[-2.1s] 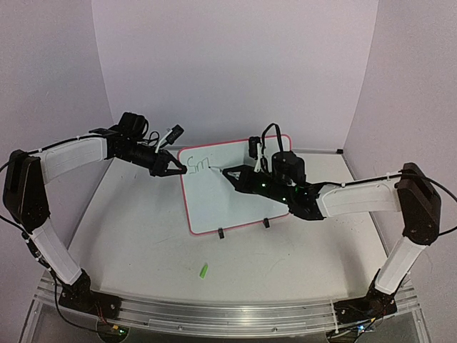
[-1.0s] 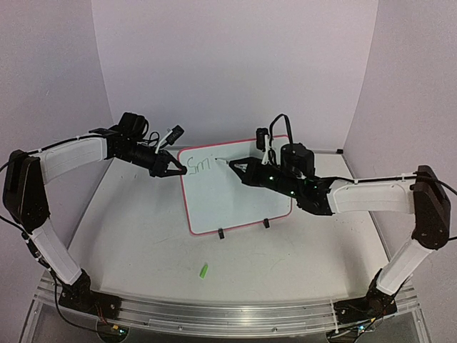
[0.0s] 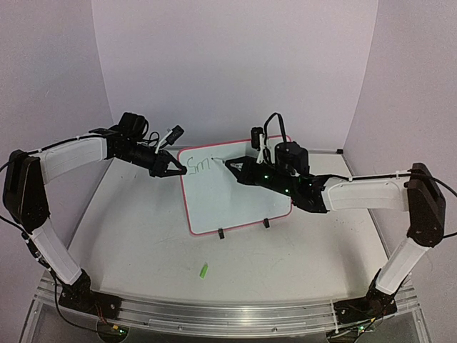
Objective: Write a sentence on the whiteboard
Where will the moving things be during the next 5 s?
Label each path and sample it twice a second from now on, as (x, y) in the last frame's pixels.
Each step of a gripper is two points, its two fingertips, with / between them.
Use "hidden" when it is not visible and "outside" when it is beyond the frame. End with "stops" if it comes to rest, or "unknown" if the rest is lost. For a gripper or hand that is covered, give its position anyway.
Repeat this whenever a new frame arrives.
white marker pen: (227, 163) (229, 169) (231, 164) (227, 156) (226, 159) (227, 157) (229, 155) (230, 152) (228, 153) (231, 171) (233, 172)
right gripper: (226, 161)/(224, 164) (227, 167)/(226, 170) (229, 162)/(228, 165) (226, 154)/(224, 157) (224, 157)/(223, 160) (225, 155)/(224, 158) (227, 152)/(226, 156) (228, 150)/(227, 154) (228, 151)/(226, 154) (229, 169)/(228, 173) (231, 170)/(230, 174)

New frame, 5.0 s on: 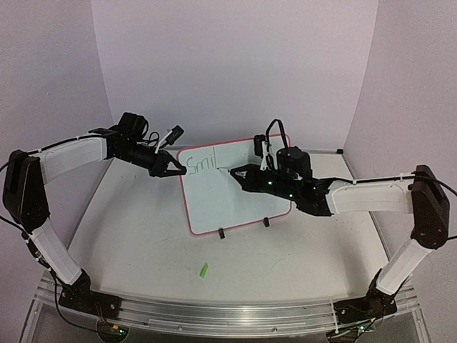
white marker pen: (233, 172) (241, 165) (238, 166) (234, 167) (236, 166) (237, 165) (236, 163) (234, 163) (235, 169) (237, 170) (243, 168)
right gripper: (231, 170)/(230, 174) (239, 163)/(238, 167) (236, 164)/(235, 167) (233, 165)/(232, 169) (234, 164)/(233, 168) (236, 163)/(234, 166) (235, 161)/(234, 164) (233, 160)/(231, 164) (233, 166)/(232, 170) (235, 168)/(234, 171) (241, 165)/(240, 170)

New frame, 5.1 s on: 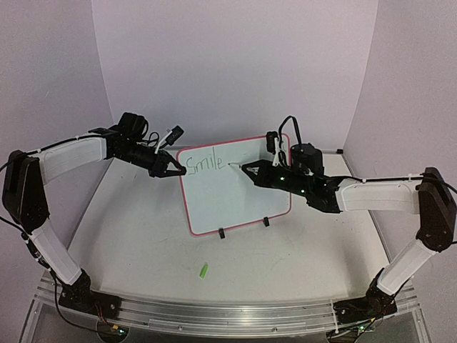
white marker pen: (243, 167) (244, 167) (245, 171) (244, 168) (250, 167) (258, 166) (258, 166) (256, 166) stops
right gripper: (242, 165)/(241, 169) (243, 165)/(241, 169) (243, 169)/(243, 172) (242, 167)/(241, 170) (249, 165)/(248, 169) (256, 164)/(255, 167) (257, 164)/(256, 168) (254, 164)/(253, 167) (253, 163)/(252, 166) stops

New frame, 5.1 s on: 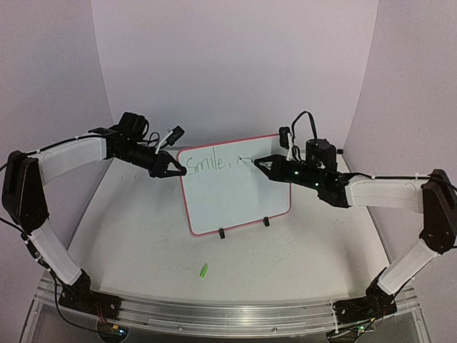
white marker pen: (256, 162) (257, 167) (257, 164) (258, 160) (260, 162) (261, 164) (265, 159) (266, 160) (265, 159) (263, 160) (263, 162)
right gripper: (255, 160)/(253, 164) (256, 165)/(255, 168) (256, 162)/(254, 165) (257, 158)/(255, 161) (258, 159)/(257, 163) (260, 162)/(259, 166) (264, 157)/(262, 160) (264, 157)/(263, 161) (263, 156)/(262, 160) (261, 158)/(260, 162) (262, 160)/(260, 164)

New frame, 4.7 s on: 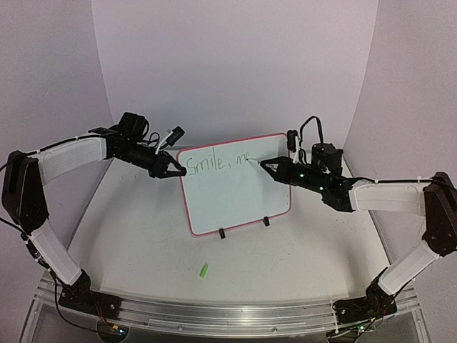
white marker pen: (263, 164) (263, 161) (264, 159) (266, 157) (268, 156) (270, 155) (267, 151) (268, 162) stops
right gripper: (261, 161)/(260, 165) (262, 159)/(261, 163) (263, 157)/(261, 160) (264, 155)/(263, 159) (266, 154)/(265, 157) (268, 153)/(267, 156) (266, 149)/(264, 152) (267, 160)/(265, 164) stops

